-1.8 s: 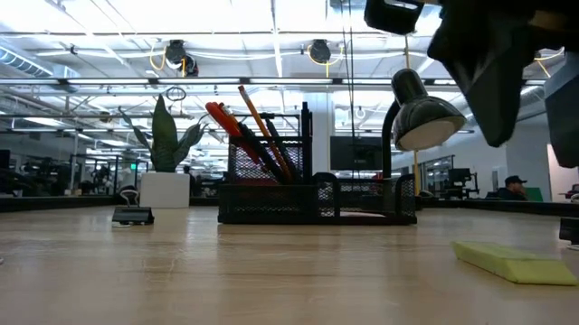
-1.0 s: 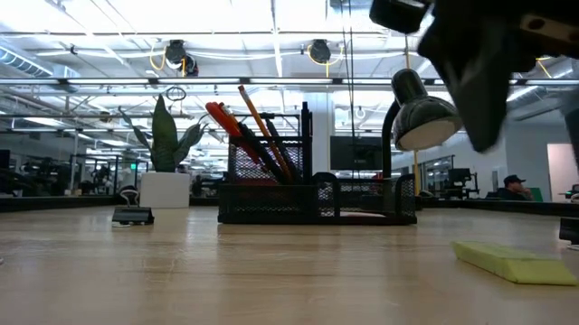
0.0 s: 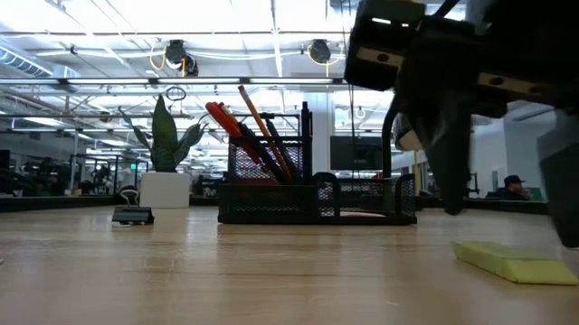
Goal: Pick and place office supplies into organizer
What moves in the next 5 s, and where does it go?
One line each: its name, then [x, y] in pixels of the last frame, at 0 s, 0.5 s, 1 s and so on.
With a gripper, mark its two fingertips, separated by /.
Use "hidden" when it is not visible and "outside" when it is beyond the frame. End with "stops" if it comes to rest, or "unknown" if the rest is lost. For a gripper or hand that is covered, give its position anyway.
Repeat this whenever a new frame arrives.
yellow eraser: [513, 262] [513, 262] [513, 262] [519, 262] [528, 262] [513, 260] [487, 248] [441, 219] [450, 243] stops
black robot gripper: [453, 213]/[572, 246] [454, 249]/[577, 278] [465, 258]/[577, 280] [481, 263]/[575, 272] [494, 265]/[560, 258] [484, 261]/[541, 255] [462, 246]/[511, 243] [417, 182]/[443, 182] [395, 109]/[403, 111] [372, 76]/[379, 77] [347, 20]/[353, 21]

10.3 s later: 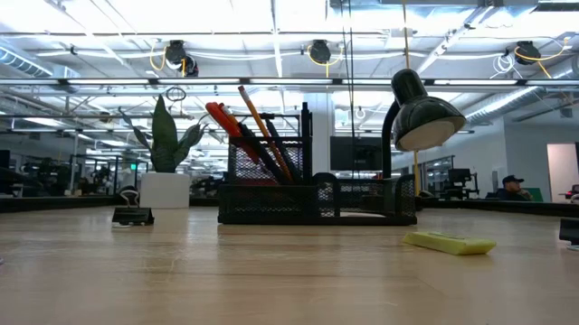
black robot gripper: outside outside outside outside outside outside outside outside [426, 37]/[433, 39] [422, 76]/[432, 77] [451, 123]/[463, 125]

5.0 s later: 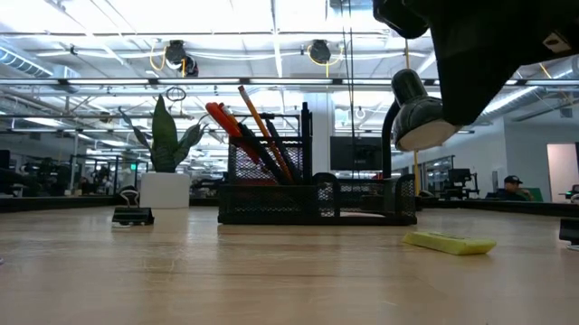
black robot gripper: [451, 123]/[463, 125] [444, 157]/[456, 159] [415, 158]/[439, 167] [414, 154]/[460, 172] [415, 154]/[461, 173] [423, 201]/[471, 214] [410, 201]/[461, 215] [406, 203]/[458, 217] [398, 228]/[451, 238] [409, 234]/[451, 238] [404, 233]/[448, 238]

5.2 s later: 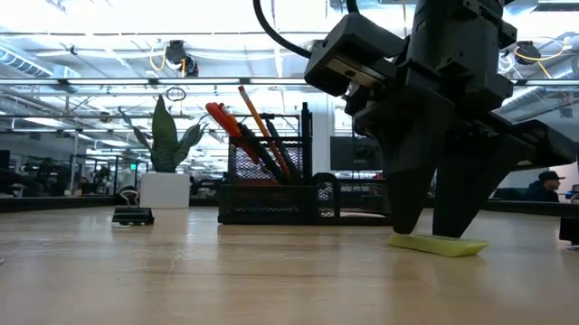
yellow eraser: [438, 245] [443, 245] [449, 246] [449, 246] [449, 246] [449, 246] [452, 245] [467, 243] [491, 240] [485, 235] [479, 233]
black robot gripper: [403, 233]/[446, 238] [428, 237]/[473, 244] [459, 241]/[507, 250] [427, 219]/[475, 234] [396, 197]/[444, 219] [380, 196]/[428, 221] [388, 223]/[436, 247] [410, 229]/[454, 247] [447, 236]/[483, 245] [425, 169]/[458, 181] [447, 160]/[478, 171]

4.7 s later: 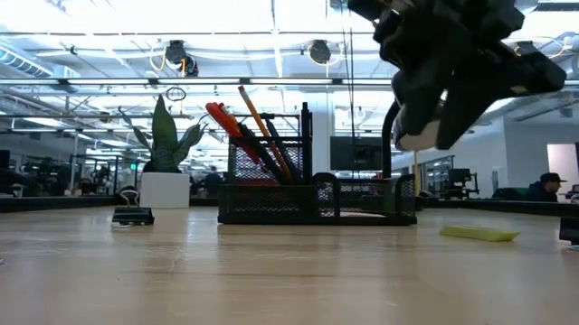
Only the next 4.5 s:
black robot gripper: [412, 135]/[443, 149] [471, 177]/[501, 185] [465, 200]/[494, 202] [456, 201]/[489, 203] [448, 200]/[484, 202] [453, 217]/[495, 218] [458, 229]/[505, 230] [469, 231]/[504, 230] [477, 234]/[503, 230] [479, 234]/[501, 230]

